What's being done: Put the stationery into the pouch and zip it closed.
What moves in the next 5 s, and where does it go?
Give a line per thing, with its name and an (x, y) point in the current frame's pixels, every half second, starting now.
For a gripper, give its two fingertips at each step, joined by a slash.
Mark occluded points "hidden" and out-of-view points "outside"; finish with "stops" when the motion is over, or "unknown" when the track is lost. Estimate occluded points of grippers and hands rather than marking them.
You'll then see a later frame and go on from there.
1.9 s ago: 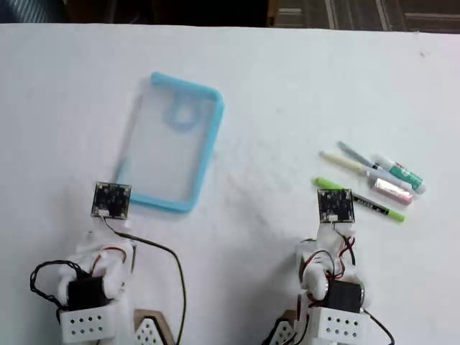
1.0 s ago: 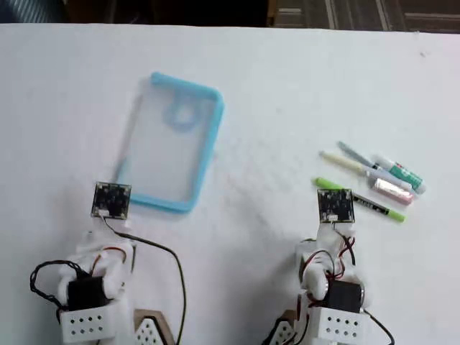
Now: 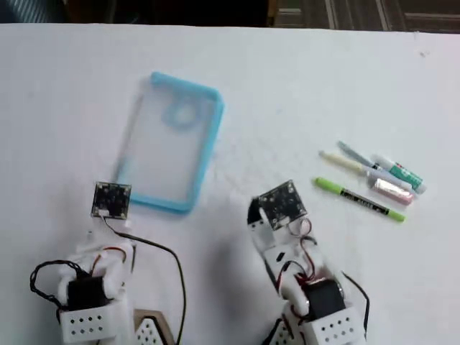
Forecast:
translucent pouch with blue trim: (170, 143) (170, 143) (170, 143) (170, 143) (169, 143) (164, 142) (160, 142) (158, 142) (157, 142) (155, 148) (147, 176)
left gripper: (109, 243)/(115, 244) (102, 193)/(116, 195) (113, 173)/(133, 180) (136, 172)/(160, 186) (150, 172)/(176, 191) (132, 175)/(152, 192) (118, 170)/(135, 183) (120, 133)/(145, 136) (129, 102)/(161, 98) (157, 104)/(182, 103) (155, 119)/(172, 122)
right gripper: (255, 198)/(264, 197) (293, 188)/(310, 185) (307, 188)/(328, 185) (305, 195)/(325, 193) (303, 201)/(323, 200) (303, 200)/(323, 199) (299, 198)/(320, 197) (281, 195)/(301, 192) (267, 193)/(287, 188) stops

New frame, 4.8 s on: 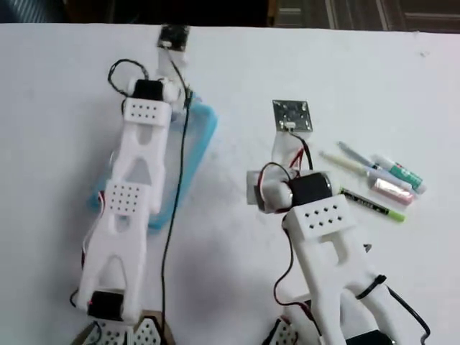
translucent pouch with blue trim: (153, 157) (137, 205) (150, 214) (150, 214) (149, 215) (144, 216) (140, 218) stops
left gripper: (162, 110)/(180, 110) (146, 132)/(160, 139) (111, 125)/(128, 131) (21, 130)/(51, 129) (5, 184)/(33, 179) (15, 196)/(42, 190) (22, 206)/(50, 199) stops
right gripper: (267, 193)/(287, 189) (267, 193)/(287, 189) (262, 189)/(283, 185) (236, 173)/(259, 166) (184, 148)/(206, 138) (169, 147)/(190, 136) (157, 143)/(176, 133) (159, 134)/(170, 128) (157, 121)/(178, 112) (156, 129)/(179, 119) (164, 136)/(179, 129)

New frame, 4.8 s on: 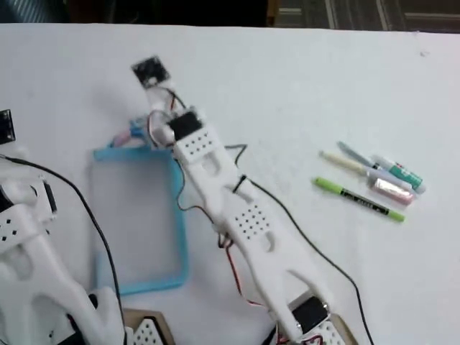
translucent pouch with blue trim: (139, 219) (139, 219) (142, 214) (147, 207) (150, 208) (162, 214) (180, 220) (209, 239) (187, 220) (110, 245) (137, 222)
left gripper: (22, 206)/(50, 199) (22, 206)/(50, 199) (22, 206)/(50, 199) (9, 183)/(31, 174) (0, 168)/(18, 156) (17, 151)/(44, 138) (45, 125)/(86, 111) (33, 97)/(74, 78) outside outside outside
right gripper: (155, 138)/(178, 128) (176, 132)/(181, 129) (168, 113)/(173, 110) (138, 75)/(144, 71) (111, 73)/(118, 69) (127, 108)/(135, 105) (166, 146)/(173, 144) (185, 171)/(192, 168) (124, 166)/(131, 161) (46, 196)/(51, 190) (88, 156)/(94, 151)

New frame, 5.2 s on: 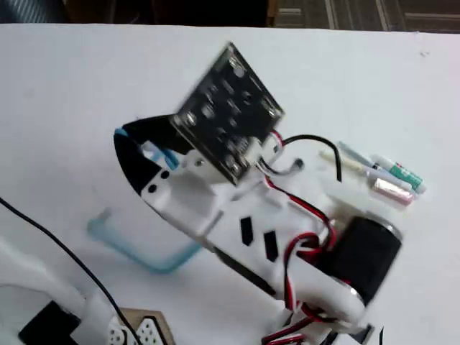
translucent pouch with blue trim: (160, 207) (149, 169) (183, 176) (186, 176) (189, 176) (193, 176) (226, 151) (204, 160) (213, 183) (249, 209) (279, 230)
left gripper: outside outside outside outside outside (93, 119)/(127, 125) (16, 138)/(65, 121) (8, 156)/(64, 134) (17, 163)/(76, 143) (26, 162)/(85, 145) (36, 161)/(94, 146)
right gripper: (116, 132)/(124, 127) (142, 0)/(176, 0) (129, 31)/(137, 26) (154, 21)/(162, 17) (180, 12)/(188, 9) (206, 2)/(214, 0) (245, 0)/(262, 0) (210, 0)/(227, 0) (198, 0)/(218, 0) (213, 0)/(240, 0) (236, 29)/(267, 30)

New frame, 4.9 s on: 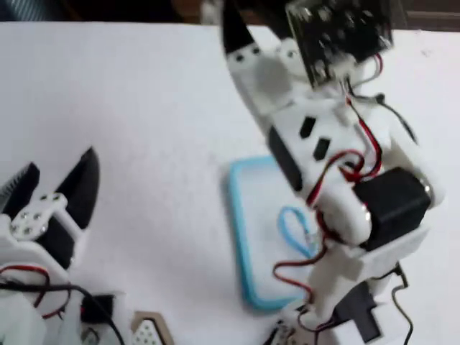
translucent pouch with blue trim: (279, 230) (279, 230) (279, 230) (279, 230) (278, 230) (278, 230) (274, 217) (267, 193) (261, 166) (243, 153) (249, 167)
left gripper: (33, 162)/(92, 147) (47, 156)/(102, 143) (55, 152)/(108, 141) (55, 152)/(108, 141) (55, 152)/(108, 141) (54, 152)/(107, 141) (54, 152)/(108, 141) (55, 152)/(108, 141) (49, 154)/(102, 140) stops
right gripper: (225, 0)/(257, 0) (280, 147)/(307, 148) (304, 222)/(326, 212) (295, 215)/(315, 193) (294, 203)/(314, 178) (292, 221)/(313, 199) (290, 213)/(302, 200) (275, 167)/(283, 162) (290, 123)/(298, 118) (333, 110)/(341, 108) (346, 106)/(378, 100)

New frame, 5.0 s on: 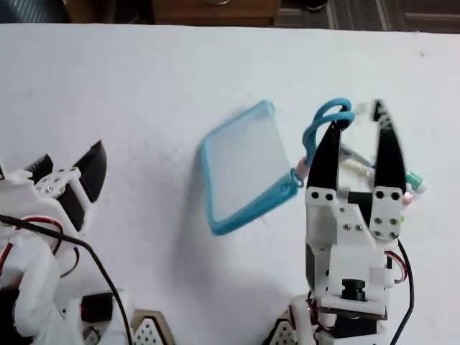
translucent pouch with blue trim: (249, 167) (258, 188) (292, 218) (299, 257) (286, 264) (224, 246) (214, 245) (214, 245) (214, 245) (210, 247) (207, 248)
left gripper: (48, 154)/(101, 139) (48, 154)/(101, 139) (48, 154)/(101, 139) (48, 150)/(101, 136) (77, 127)/(131, 120) (73, 127)/(128, 119) (51, 137)/(102, 124) (63, 169)/(102, 163) (91, 198)/(127, 202) (103, 206)/(128, 212) (115, 214)/(129, 223)
right gripper: (346, 106)/(378, 100) (385, 133)/(446, 163) (446, 194)/(459, 257) (446, 160)/(459, 242) (406, 127)/(447, 182) (344, 128)/(388, 120) (311, 141)/(334, 131) (289, 173)/(311, 166) (288, 204)/(306, 200) (284, 208)/(298, 204) (279, 213)/(290, 209)

